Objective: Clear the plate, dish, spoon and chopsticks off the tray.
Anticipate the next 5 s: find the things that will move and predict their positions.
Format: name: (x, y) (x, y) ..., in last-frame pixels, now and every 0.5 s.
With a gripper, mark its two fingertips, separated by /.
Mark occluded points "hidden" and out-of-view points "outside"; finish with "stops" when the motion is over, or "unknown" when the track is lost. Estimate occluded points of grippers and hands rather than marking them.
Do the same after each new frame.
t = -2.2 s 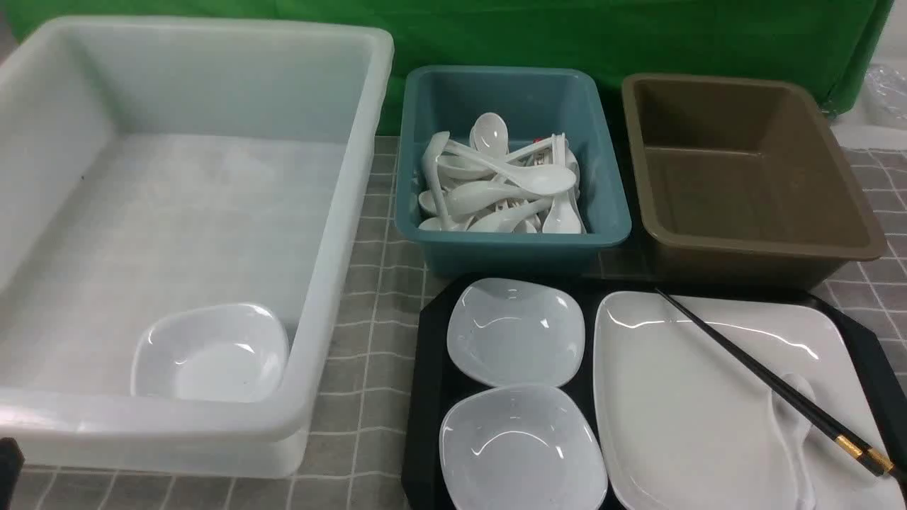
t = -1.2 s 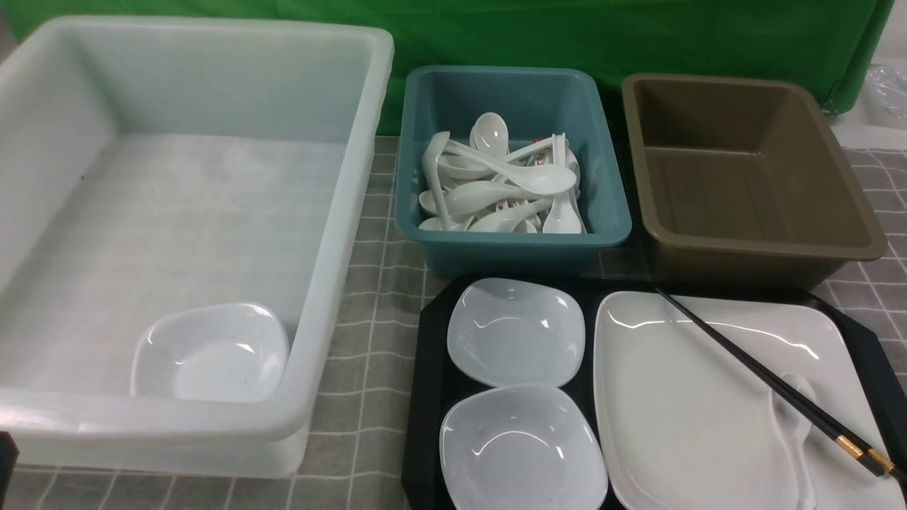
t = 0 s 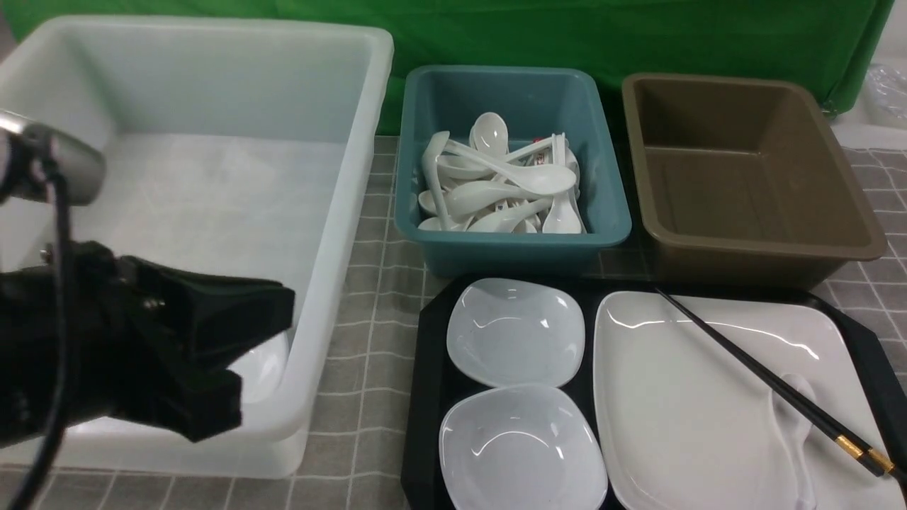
black chopstick with gold band: (772, 384) (772, 384) (772, 384) (772, 384) (773, 383) (772, 390) (784, 383) (792, 351) (765, 201) (738, 137) (717, 176)
black chopstick with gold band: (782, 385) (782, 385) (782, 385) (782, 385) (786, 384) (791, 388) (798, 381) (798, 349) (769, 188) (754, 123) (756, 173)
white soup spoon: (794, 438) (794, 438) (794, 438) (794, 438) (793, 441) (800, 447) (782, 442) (761, 434) stops
robot's left gripper: (276, 302)/(277, 303) (303, 308)/(304, 309) (284, 287)/(286, 288) (237, 290)/(239, 291) (238, 290)/(239, 291) (238, 289)/(239, 291) (238, 289)/(239, 291) (238, 288)/(239, 289) (190, 169)/(191, 170) (194, 177)/(196, 178) (194, 178)/(196, 179)
robot's right gripper: outside outside (862, 378)/(900, 363) (833, 440)/(873, 409) (814, 437)/(850, 410) (810, 449)/(842, 421) (830, 446)/(836, 441) (865, 424)/(870, 419) (753, 242)/(759, 240) (717, 119)/(724, 122) (745, 160)/(781, 164)

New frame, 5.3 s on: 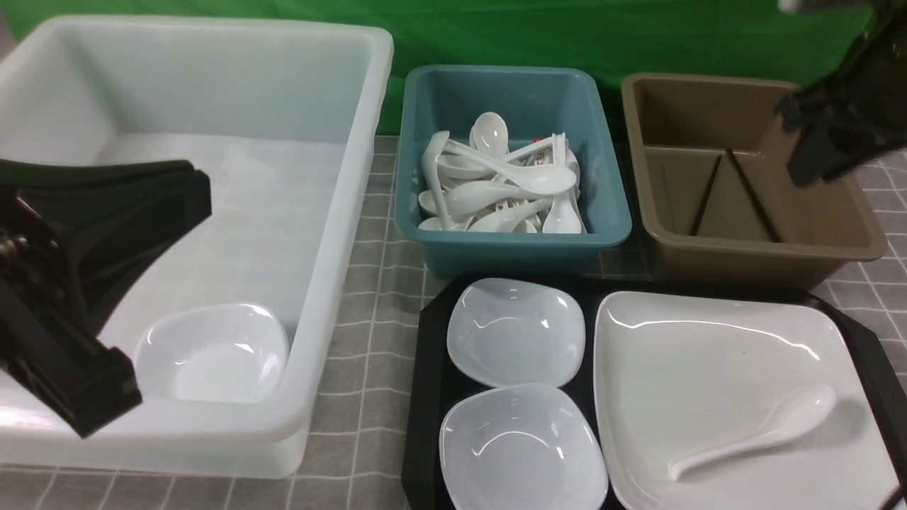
white soup spoon: (764, 433) (764, 433) (762, 436) (710, 347) (590, 115) (503, 153) (503, 153) (503, 153) (503, 153) (503, 153) hidden
large white square plate: (740, 409) (740, 409) (740, 409) (740, 409) (740, 409) (740, 409) (740, 409) (740, 409) (740, 409) (720, 381) (564, 254)
robot's left gripper: (197, 190)/(198, 191) (216, 234)/(217, 235) (223, 245)/(225, 246) (224, 245)/(225, 246) (216, 227)/(218, 228) (216, 245)/(217, 246) (216, 246)/(217, 247) (218, 251)/(219, 252) (221, 261)/(222, 262) (221, 261)/(222, 262) (203, 250)/(204, 251)
robot's right gripper: (798, 183)/(826, 179) (760, 435)/(831, 443) (687, 444)/(752, 462) (716, 458)/(727, 458) (585, 172)/(593, 172) (552, 159)/(593, 156) (687, 462)/(717, 429) outside/(656, 480) outside/(648, 487) (679, 469)/(687, 456) (641, 410)/(647, 401)

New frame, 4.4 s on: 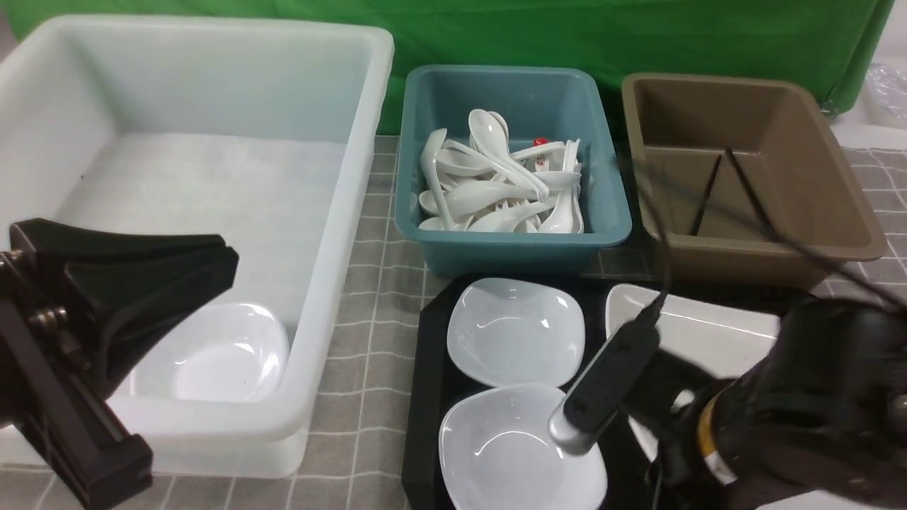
large white square plate: (751, 407) (595, 280) (439, 153) (201, 102) (142, 127) (181, 177) (196, 209) stops
robot's left gripper: (221, 261)/(222, 262) (216, 256)/(217, 257) outside outside outside outside outside (53, 370)/(54, 371) (390, 414)/(391, 415) (608, 481)/(623, 499) (569, 460)/(604, 496)
robot's right gripper: (668, 495)/(679, 477) (677, 428)/(683, 419) (389, 172)/(393, 158) (115, 126)/(114, 115) (208, 215)/(209, 208) (212, 242)/(211, 234) (187, 252)/(185, 194) (348, 12)/(351, 7) (874, 289)/(876, 286) outside outside

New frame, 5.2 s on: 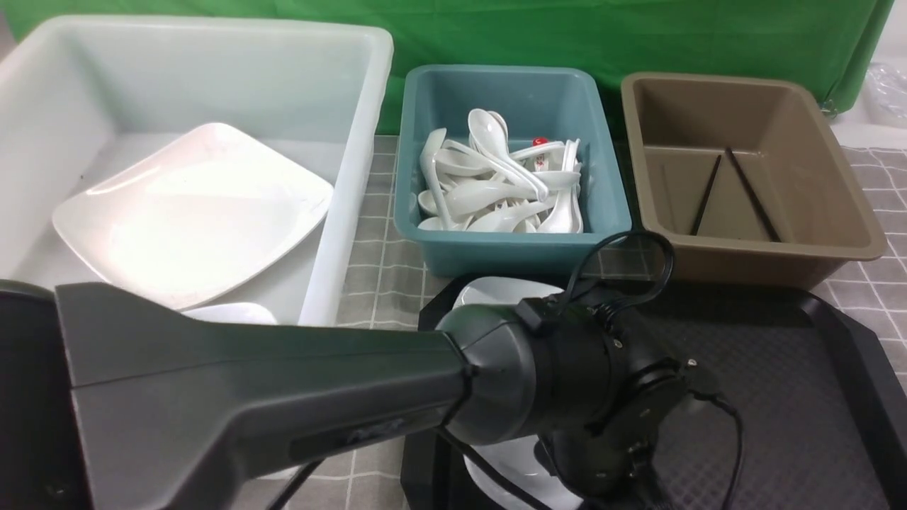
small white dish: (531, 452) (530, 453) (521, 452) (535, 456) (360, 149) (179, 302) (180, 340) (204, 349) hidden hidden hidden
small white dish: (516, 333) (516, 330) (513, 325) hidden (513, 322) (513, 322) (513, 322) (513, 322) (511, 321) stops
robot's left gripper: (584, 479)/(608, 503) (569, 470)/outside (564, 474)/outside (598, 505)/outside (392, 213)/(396, 216) (204, 303)/(207, 304) (217, 346)/(232, 353) (240, 186)/(303, 210) (547, 307)/(571, 331) (553, 330)/(597, 368) (556, 356)/(572, 370)

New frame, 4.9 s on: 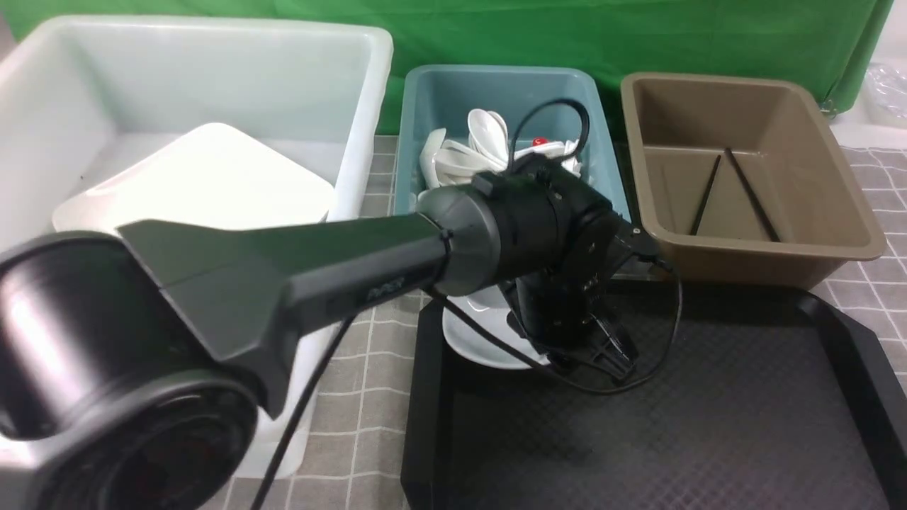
small white dish: (507, 319) (539, 283) (293, 207) (179, 309) (199, 344) stops
robot's left gripper: (555, 353)/(572, 368) (598, 272)/(601, 275) (222, 194)/(226, 197) (230, 310)/(233, 313) (222, 314)/(270, 350) (185, 162)/(230, 185) (52, 220)/(53, 221) (40, 215)/(42, 217) stops

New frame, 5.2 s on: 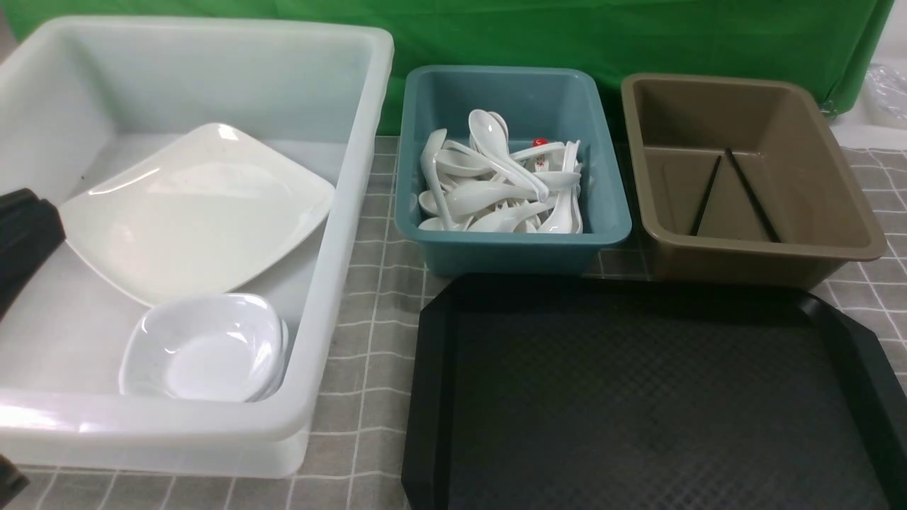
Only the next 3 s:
robot's left gripper: (40, 215)/(43, 217) (37, 211)/(39, 212) outside outside stops

